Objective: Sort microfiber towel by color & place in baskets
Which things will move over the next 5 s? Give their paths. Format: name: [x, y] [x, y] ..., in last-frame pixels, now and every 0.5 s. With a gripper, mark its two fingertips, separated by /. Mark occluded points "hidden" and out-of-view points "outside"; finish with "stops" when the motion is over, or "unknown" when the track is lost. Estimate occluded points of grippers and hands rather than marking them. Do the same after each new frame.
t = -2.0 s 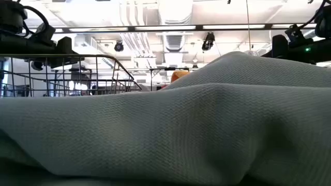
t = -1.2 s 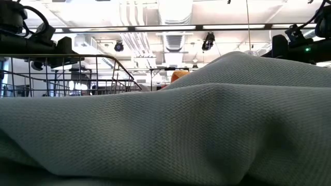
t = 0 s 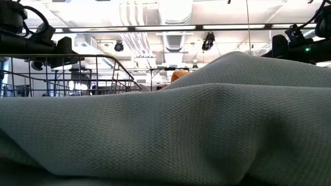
left gripper: [84, 58]/[84, 59] [84, 58]/[84, 59] [84, 58]/[84, 59] [84, 58]/[84, 59] [84, 58]/[84, 59] [84, 58]/[84, 59] [86, 56]/[84, 60] [87, 54]/[84, 60] [88, 53]/[84, 61] [91, 43]/[88, 52] [93, 34]/[91, 43]
right gripper: [258, 57]/[258, 59] [258, 57]/[258, 59] [258, 57]/[258, 59] [258, 57]/[258, 59] [258, 56]/[258, 58] [255, 49]/[258, 55] [255, 48]/[258, 54] [255, 48]/[258, 54] [255, 47]/[258, 54] [245, 49]/[249, 54] [234, 50]/[241, 54]

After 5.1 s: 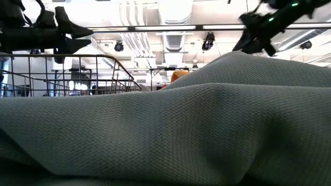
left gripper: [94, 32]/[92, 41] [95, 35]/[92, 44] [96, 38]/[93, 46] [97, 39]/[94, 48] [97, 39]/[94, 48] [98, 41]/[95, 49] [98, 42]/[95, 50] stops
right gripper: [232, 51]/[239, 54] [222, 56]/[229, 59] [212, 59]/[218, 62] [204, 59]/[209, 62] [203, 73]/[208, 75] [196, 82]/[203, 84] [190, 92]/[198, 93] [185, 90]/[192, 92] [181, 90]/[188, 92] [185, 94]/[189, 95] [188, 98]/[191, 98]

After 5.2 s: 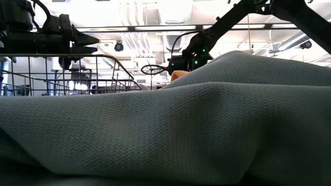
orange microfiber towel: hidden hidden hidden [180, 76] [177, 71] [172, 64] [165, 61] [152, 58] [140, 59] [130, 63] [121, 67]
left gripper: [99, 41]/[98, 50] [99, 41]/[98, 50] [99, 39]/[98, 49] [99, 38]/[97, 48] [99, 38]/[97, 48] [99, 37]/[97, 47] [96, 33]/[96, 43] [94, 29]/[94, 39] [93, 27]/[93, 38] stops
right gripper: [190, 99]/[192, 100] [191, 97]/[192, 97] [191, 89]/[192, 90] [183, 65]/[185, 66] [177, 45]/[178, 46] [173, 34]/[175, 35] [168, 31]/[169, 33] [154, 26]/[155, 28] [141, 26]/[142, 28] [132, 31]/[133, 33] [122, 35]/[124, 37]

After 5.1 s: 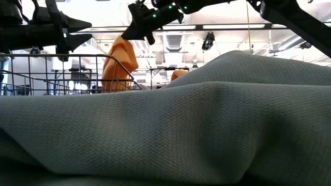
orange microfiber towel: [119, 68] [111, 77] [103, 87] [98, 92] stops
left gripper: [92, 25]/[93, 36] [91, 23]/[93, 34] [91, 21]/[93, 32] [90, 20]/[94, 31] [90, 20]/[94, 31] [90, 19]/[94, 31] [88, 14]/[93, 26] [87, 10]/[92, 22] [87, 9]/[92, 22] [87, 9]/[92, 22] [88, 12]/[93, 24]
right gripper: [121, 36]/[122, 38] [140, 39]/[142, 41] [159, 43]/[162, 44] [179, 39]/[182, 40] [199, 19]/[201, 20] [235, 45]/[238, 47] [267, 69]/[273, 71] [287, 88]/[295, 89] [295, 96]/[305, 97] [299, 99]/[311, 99] [300, 99]/[311, 99]

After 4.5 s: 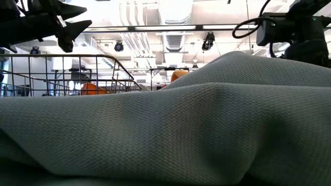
orange microfiber towel: hidden hidden hidden hidden hidden hidden hidden [209, 51] [193, 36] [161, 32] [132, 36]
left gripper: [87, 9]/[92, 22] [88, 12]/[93, 24] [88, 12]/[93, 24] [88, 12]/[93, 24] [88, 12]/[93, 24] [88, 12]/[93, 24] [88, 12]/[93, 24] [89, 14]/[94, 25] [91, 16]/[94, 28] stops
right gripper: [299, 99]/[311, 99] [300, 99]/[311, 99] [306, 109]/[314, 109] [313, 114]/[316, 114] [312, 114]/[314, 114] [302, 103]/[304, 103] [274, 82]/[276, 82] [227, 39]/[229, 40] [200, 16]/[202, 17] [169, 13]/[171, 15] [142, 19]/[143, 20]

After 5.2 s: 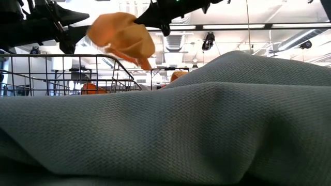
orange microfiber towel: [123, 38] [124, 39] [128, 44] [119, 46] [110, 53] [108, 71] [105, 90] stops
left gripper: [89, 15]/[93, 26] [89, 15]/[94, 26] [89, 14]/[94, 25] [88, 12]/[93, 23] [88, 12]/[93, 22] [88, 12]/[94, 22] [88, 12]/[94, 22] [88, 12]/[94, 23] [87, 11]/[94, 23] [87, 10]/[94, 23] [85, 8]/[93, 22]
right gripper: [133, 21]/[134, 22] [132, 23]/[134, 24] [135, 29]/[136, 30] [128, 32]/[129, 34] [119, 39]/[121, 41] [115, 44]/[118, 47] [125, 57]/[129, 59] [145, 59]/[150, 62] [168, 51]/[172, 54] [188, 55]/[192, 56] [202, 64]/[207, 66]

